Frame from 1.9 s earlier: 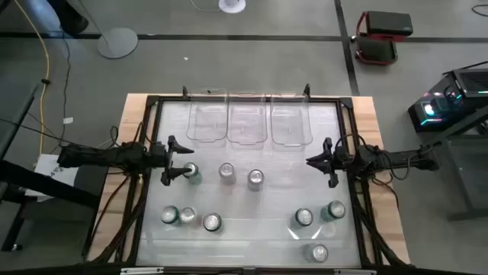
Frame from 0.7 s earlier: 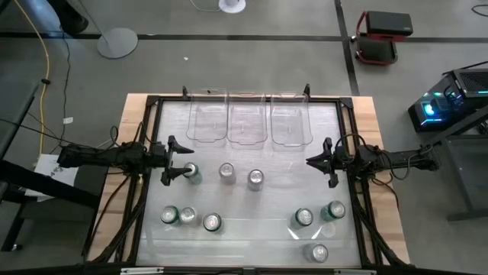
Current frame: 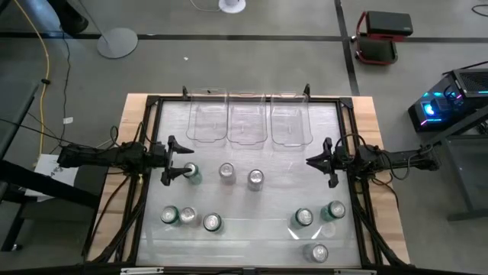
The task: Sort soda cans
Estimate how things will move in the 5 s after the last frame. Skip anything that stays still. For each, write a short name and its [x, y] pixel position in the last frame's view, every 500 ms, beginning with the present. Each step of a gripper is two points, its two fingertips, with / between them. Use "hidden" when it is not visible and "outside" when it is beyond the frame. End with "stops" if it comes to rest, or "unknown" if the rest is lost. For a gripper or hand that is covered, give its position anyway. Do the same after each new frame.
robot's right gripper: [306, 162]/[306, 161] [327, 128]/[327, 127] [329, 115]/[329, 114] [294, 177]/[294, 170] [305, 226]/[305, 208] [304, 226]/[307, 207] [305, 226]/[308, 208] [301, 228]/[301, 210] [298, 227]/[300, 210] [296, 224]/[298, 205] [296, 229]/[296, 209]

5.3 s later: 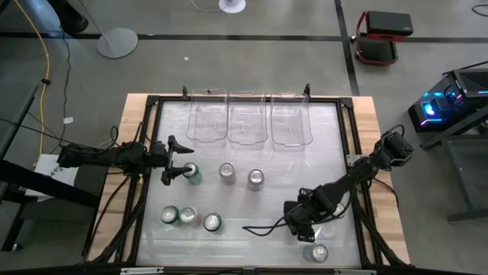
green soda can: hidden hidden hidden [303, 127] [303, 133] [303, 137] stops
robot's right gripper: [300, 231]/[301, 212] [293, 215]/[296, 200] [286, 142]/[292, 128] [300, 137]/[304, 124] [300, 143]/[304, 132] [301, 146]/[306, 133] [301, 140]/[307, 126] [298, 135]/[307, 120] [308, 178]/[320, 168] [327, 210]/[341, 198] [331, 218]/[345, 204]

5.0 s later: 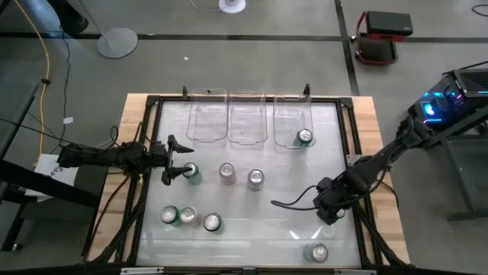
green soda can: [332, 211] [332, 211] [315, 182] [297, 150] [289, 134] [288, 136] stops
robot's right gripper: [331, 218]/[344, 204] [329, 219]/[341, 205] [328, 215]/[338, 205] [300, 165]/[311, 156] [289, 135]/[295, 123] [285, 140]/[290, 128] stops

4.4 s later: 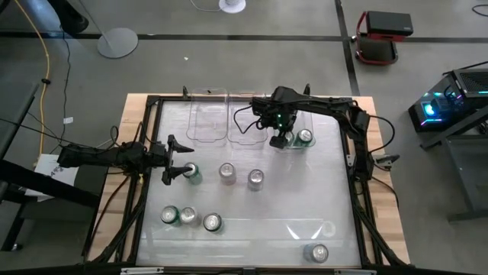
robot's right gripper: [283, 145]/[288, 132] [283, 144]/[288, 130] [282, 141]/[287, 127] [283, 142]/[287, 129] [284, 144]/[289, 131] [282, 141]/[286, 128] [283, 137]/[286, 128] [283, 139]/[286, 130] [282, 141]/[285, 130] [281, 142]/[286, 131] [277, 129]/[284, 117]

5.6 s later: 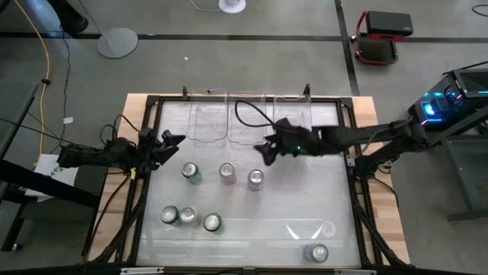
green soda can: [192, 173] [192, 173] [192, 173] [192, 173] [192, 173] [192, 173] [192, 173] [192, 173] [200, 173] [221, 173] [263, 180]
robot's left gripper: [185, 138]/[179, 148] [178, 134]/[164, 139] [196, 144]/[195, 149] [218, 150]/[221, 150] [182, 111]/[162, 126] [206, 123]/[213, 137] [183, 154]/[193, 169] [183, 163]/[195, 176] [182, 166]/[192, 177] [195, 162]/[204, 174] [259, 168]/[261, 185]
robot's right gripper: [253, 146]/[262, 138] [241, 158]/[245, 148] [267, 157]/[271, 143] [270, 153]/[275, 139] [272, 154]/[276, 140] [274, 153]/[278, 138] [275, 153]/[279, 139] [275, 153]/[279, 139] [275, 152]/[280, 138] [306, 147]/[310, 134] [325, 140]/[329, 128]

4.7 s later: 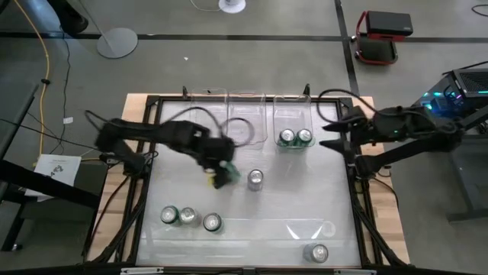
green soda can: [230, 173] [277, 182] [286, 181] stops
robot's left gripper: [220, 162]/[227, 176] [275, 174]/[277, 189] [279, 171]/[280, 186] [285, 170]/[285, 188] [279, 165]/[280, 184] [261, 152]/[263, 172] [244, 144]/[251, 164] [217, 137]/[228, 152] stops
robot's right gripper: [319, 142]/[322, 129] [325, 142]/[330, 130] [324, 141]/[329, 129] [322, 142]/[328, 130] [317, 150]/[323, 137] [300, 187]/[302, 174] [296, 187]/[298, 173] [293, 188]/[292, 173] [286, 193]/[285, 175] stops

